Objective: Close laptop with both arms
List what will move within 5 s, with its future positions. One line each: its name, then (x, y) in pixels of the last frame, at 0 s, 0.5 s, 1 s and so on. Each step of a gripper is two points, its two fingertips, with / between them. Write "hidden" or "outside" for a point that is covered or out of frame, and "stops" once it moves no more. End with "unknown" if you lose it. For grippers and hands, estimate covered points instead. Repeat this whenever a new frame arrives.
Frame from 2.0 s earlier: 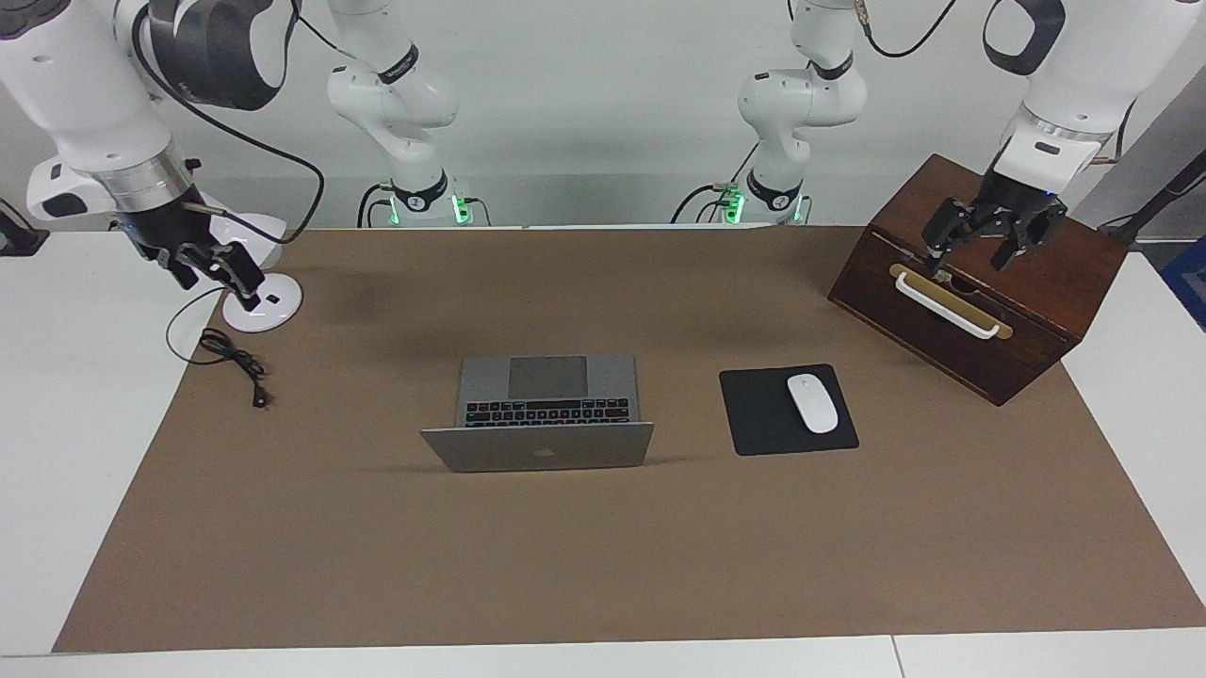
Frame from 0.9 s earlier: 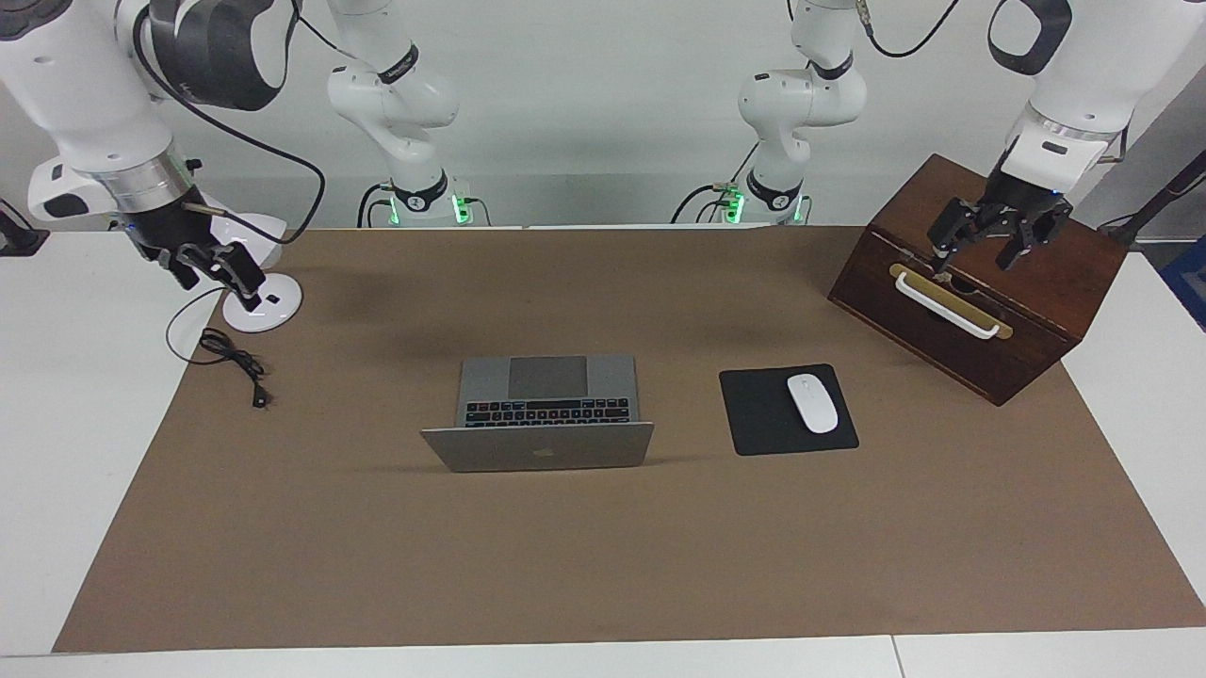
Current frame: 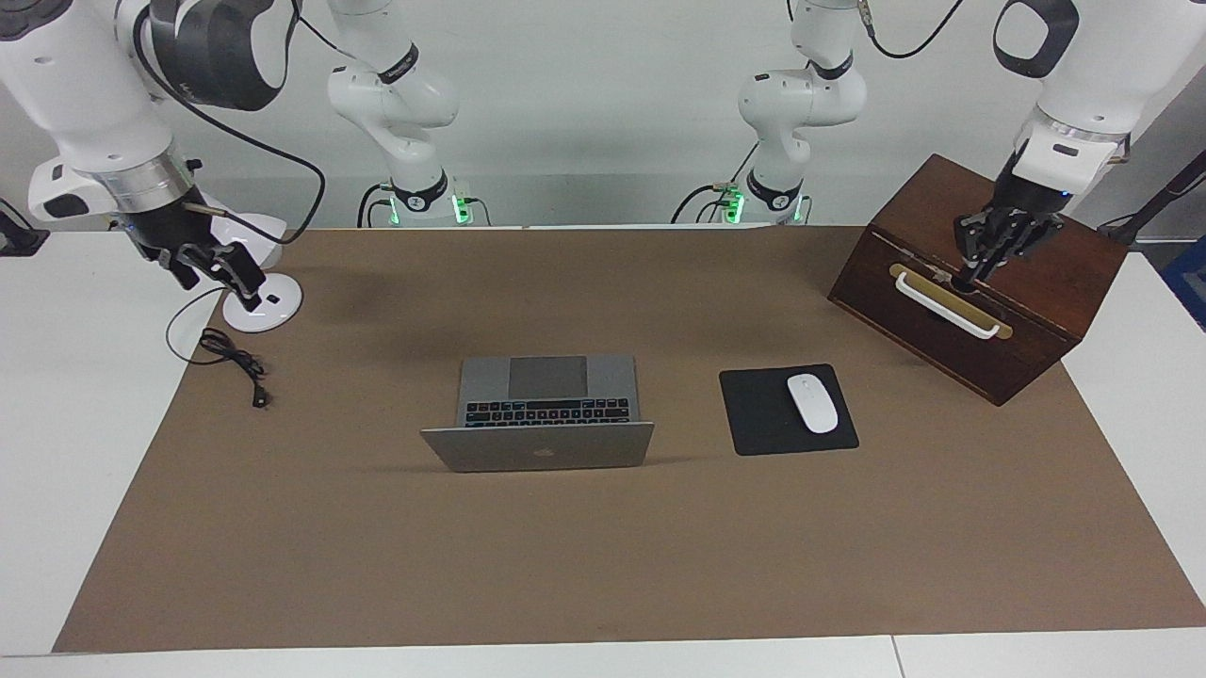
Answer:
robot's left gripper: (965, 276)/(984, 274) (990, 283)/(990, 283) (990, 287)/(990, 287) (916, 302)/(917, 302) (814, 330)/(815, 331) (718, 340)/(718, 340) (662, 345)/(662, 346) (639, 359)/(639, 359) (627, 366)/(628, 366) stops
robot's right gripper: (196, 287)/(254, 307) (196, 287)/(254, 307) (194, 288)/(253, 308) (189, 309)/(229, 319) (148, 395)/(148, 395) (251, 507)/(252, 507) (463, 505)/(464, 505) (507, 506)/(508, 506) (513, 504)/(513, 504) (503, 497)/(504, 498) (480, 490)/(481, 490)

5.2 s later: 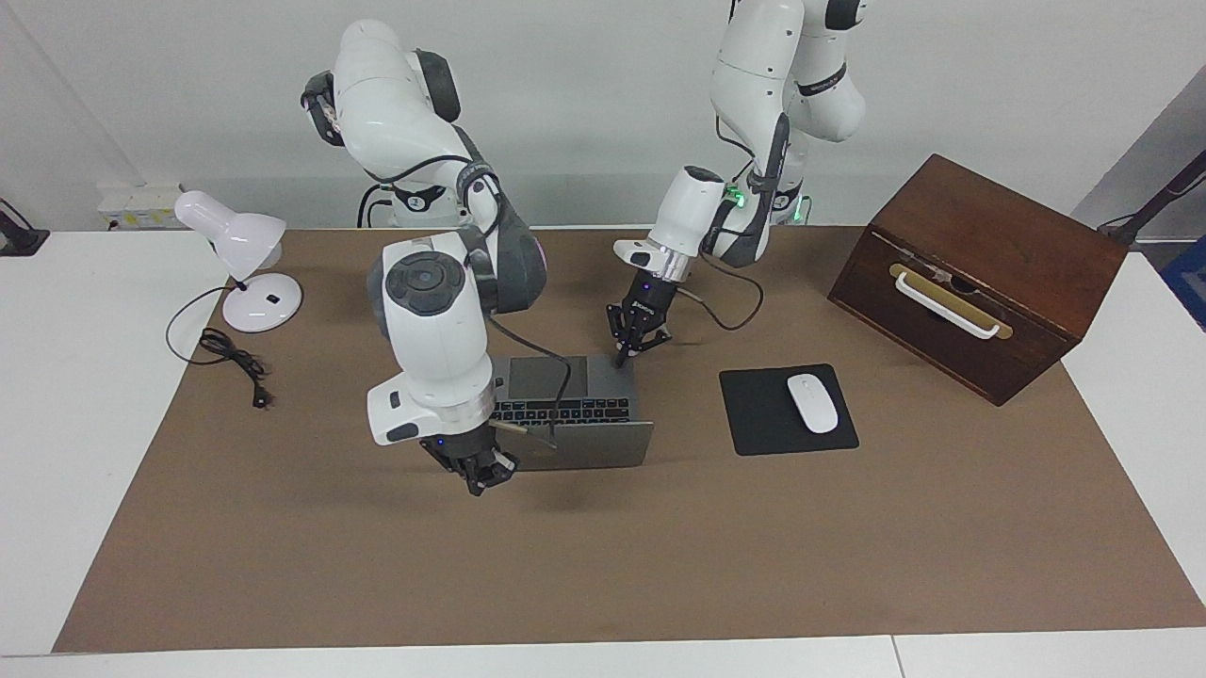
robot's right gripper: (479, 489)/(479, 489) (478, 488)/(479, 488) (481, 479)/(482, 479) (494, 464)/(494, 465) (499, 439)/(500, 439) (493, 391)/(494, 392) (497, 372)/(498, 373) (500, 370)/(501, 370) (504, 376)/(504, 376) stops

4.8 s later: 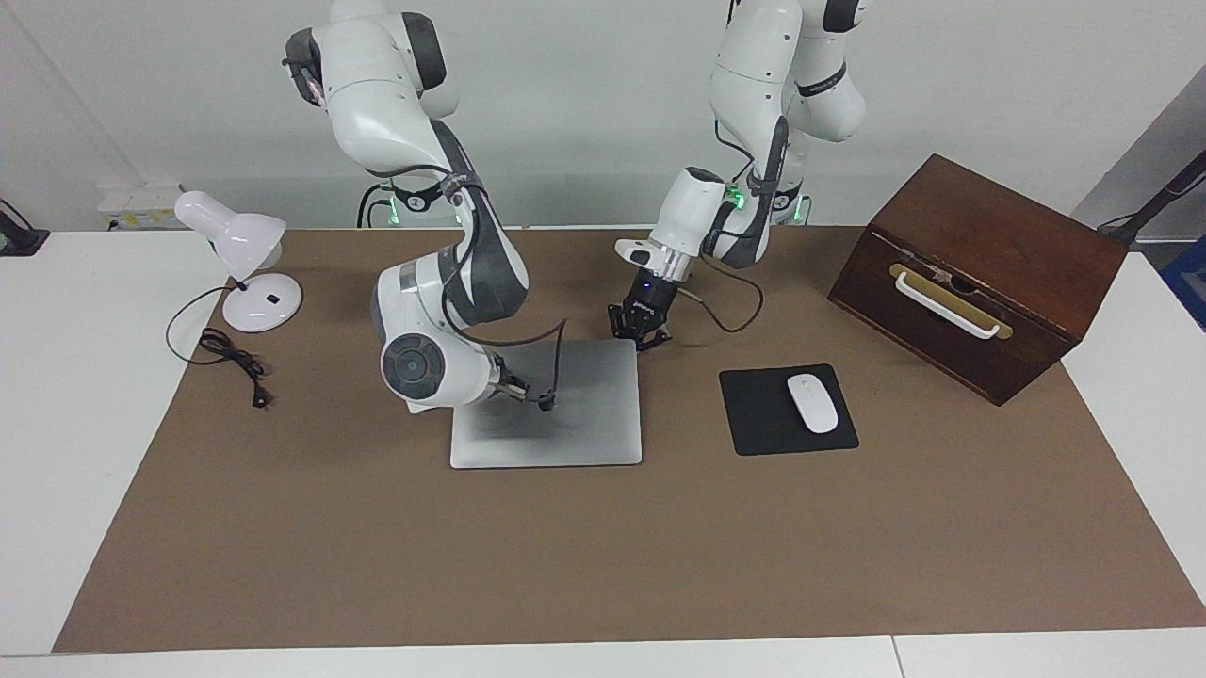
robot's left gripper: (620, 368)/(621, 368) (620, 368)/(621, 368) (620, 368)/(621, 368) (627, 372)/(628, 372) (653, 362)/(653, 362) (690, 330)/(690, 330) (736, 325)/(767, 332) (785, 323)/(843, 331) (851, 321)/(909, 323) (915, 275)/(976, 272) (937, 235)/(1000, 230)
robot's right gripper: (507, 378)/(507, 378) (507, 379)/(508, 379) (491, 380)/(491, 381) (359, 403)/(371, 406) (249, 406)/(315, 412) (244, 393)/(311, 400) (227, 374)/(290, 384) (240, 369)/(303, 378) stops

